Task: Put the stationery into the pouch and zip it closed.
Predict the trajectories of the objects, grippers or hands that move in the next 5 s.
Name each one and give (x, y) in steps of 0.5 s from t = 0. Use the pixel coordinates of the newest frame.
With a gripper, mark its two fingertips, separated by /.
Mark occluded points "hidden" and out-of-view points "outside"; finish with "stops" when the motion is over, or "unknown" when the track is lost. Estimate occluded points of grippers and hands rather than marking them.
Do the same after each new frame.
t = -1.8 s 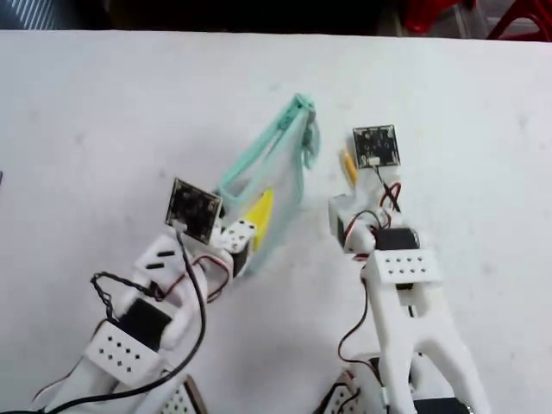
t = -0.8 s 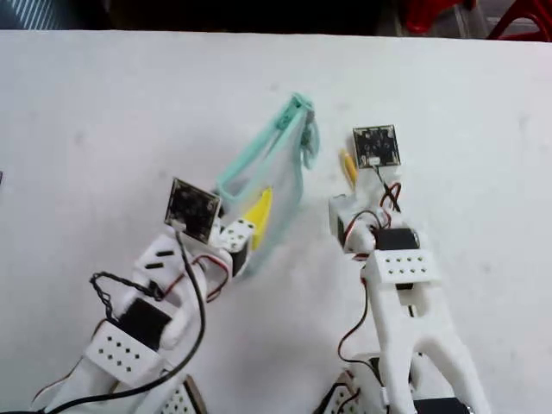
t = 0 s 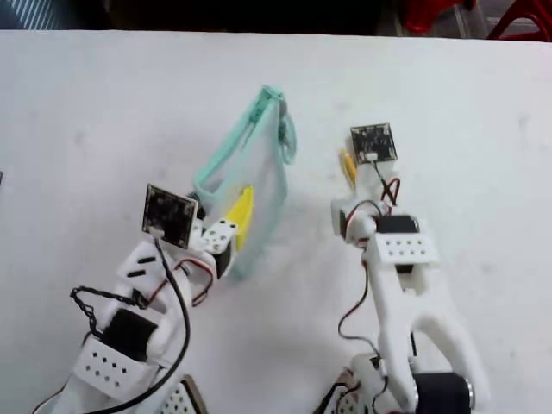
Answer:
teal mesh zipper pouch: (247, 179) (256, 185) (260, 186) (259, 187) (259, 188) (259, 188) (259, 188) (259, 188) (261, 189) stops
yellow pen: (359, 194) (359, 194) (359, 194) (357, 199) (356, 204) hidden (358, 205) (358, 205) (359, 205) (361, 206) (360, 199)
left gripper: (241, 179)/(251, 185) (250, 184)/(260, 190) (254, 186)/(262, 193) (254, 186)/(262, 193) (254, 186)/(262, 193) (254, 186)/(262, 193) (254, 186)/(262, 193) (254, 186)/(262, 193) (256, 187)/(265, 194) stops
right gripper: (349, 200)/(374, 197) (354, 200)/(384, 196) (358, 194)/(386, 190) (356, 193)/(383, 188) (354, 192)/(381, 187) (339, 190)/(367, 184) (343, 189)/(368, 183) (348, 189)/(369, 184) (350, 190)/(368, 186) (352, 191)/(364, 188) (351, 185)/(362, 182)

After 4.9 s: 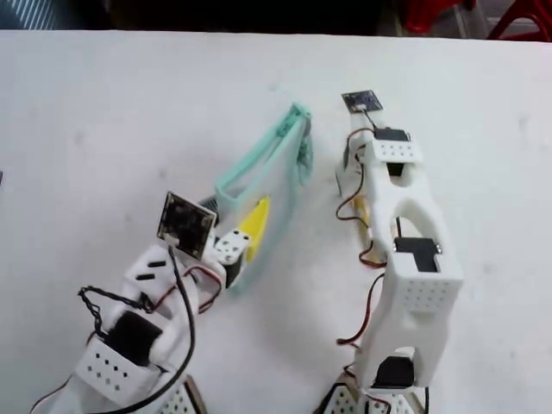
yellow pen: (361, 207) (356, 167) (351, 127) (292, 97) (236, 93) (244, 118) hidden hidden hidden hidden hidden
right gripper: (353, 192)/(363, 190) (343, 153)/(358, 149) (333, 114)/(352, 109) (266, 79)/(290, 69) (210, 79)/(232, 67) (225, 104)/(250, 87) (257, 112)/(295, 89) (316, 109)/(361, 93) (382, 140)/(421, 139) (385, 204)/(416, 205) (383, 216)/(402, 217)

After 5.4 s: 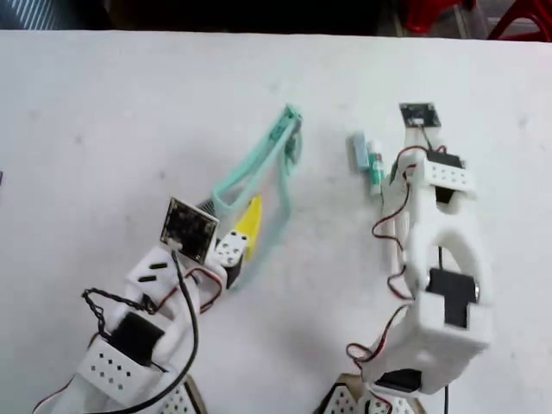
teal mesh zipper pouch: (259, 191) (259, 191) (259, 191) (260, 191) (264, 191) (272, 195) (275, 198) (272, 196) (269, 194) (265, 193) (263, 192)
white and lavender pen: (395, 230) (408, 191) (378, 181) (359, 161) (358, 119) (280, 82) (239, 81) (257, 111) (282, 134) (251, 154) hidden
left gripper: (253, 190)/(260, 195) (253, 190)/(260, 195) (252, 189)/(260, 195) (253, 189)/(261, 195) (261, 191)/(270, 198) (273, 199)/(281, 208) (275, 202)/(283, 210) (273, 199)/(281, 207) (269, 196)/(277, 204) (263, 194)/(271, 201) (260, 193)/(267, 200)
right gripper: (390, 210)/(402, 210) (400, 178)/(415, 177) (367, 174)/(384, 172) (349, 159)/(367, 156) (344, 120)/(366, 114) (267, 91)/(291, 81) (227, 92)/(249, 82) (245, 113)/(266, 106) (269, 129)/(290, 124) (238, 154)/(257, 146) (266, 143)/(293, 135)

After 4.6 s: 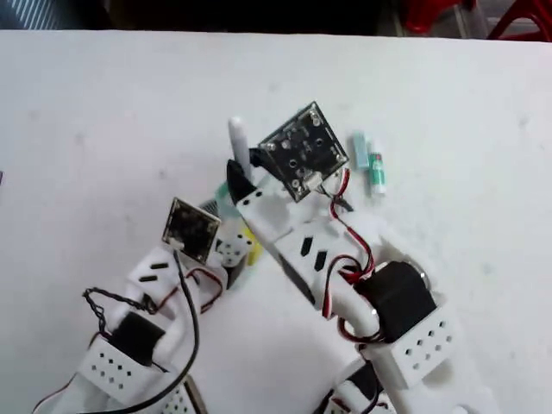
light blue eraser: (360, 151) hidden hidden hidden (360, 151) hidden hidden (361, 153) (375, 140) (367, 130) (367, 128)
right gripper: (230, 160)/(249, 151) (275, 139)/(303, 131) (319, 118)/(357, 110) (351, 116)/(392, 111) (357, 135)/(392, 134) (349, 145)/(382, 144) (350, 149)/(373, 149) (354, 151)/(370, 151) (367, 134)/(383, 135) (359, 120)/(378, 120) (356, 120)/(378, 119)

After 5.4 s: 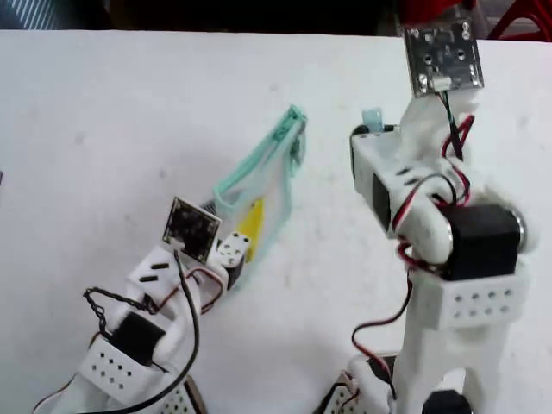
light blue eraser: (374, 131) (377, 158) (282, 150) (230, 151) (245, 168) (256, 177) (258, 176) hidden hidden hidden hidden
left gripper: (255, 191)/(262, 198) (265, 194)/(273, 202) (265, 194)/(273, 202) (265, 194)/(274, 202) (267, 196)/(275, 203) (267, 196)/(276, 204) (264, 195)/(272, 202) (264, 195)/(272, 202) (266, 195)/(275, 203) (263, 194)/(271, 202) (257, 192)/(264, 199)
right gripper: (361, 127)/(385, 126) (364, 151)/(386, 151) (265, 142)/(287, 134) (212, 144)/(233, 131) (229, 164)/(251, 152) (246, 177)/(272, 161) (256, 175)/(290, 149) (258, 163)/(287, 141) (255, 144)/(269, 135) (308, 133)/(324, 131) (377, 134)/(404, 134)

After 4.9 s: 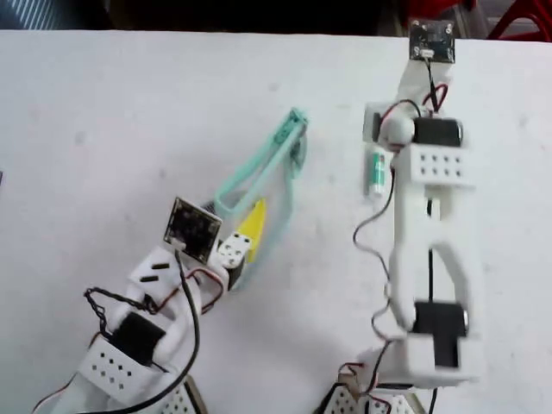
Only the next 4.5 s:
green and white glue stick: (378, 169) (378, 169) (378, 169) (382, 170) (376, 174) (368, 177) (361, 162) (360, 140) (368, 159) (332, 173)
right gripper: (379, 129)/(405, 129) (366, 152)/(398, 154) (362, 164)/(392, 166) (374, 164)/(396, 167) (367, 167)/(386, 171) (360, 170)/(379, 173) (352, 152)/(373, 155) (348, 127)/(373, 130) (350, 146)/(382, 146) (309, 154)/(342, 139)

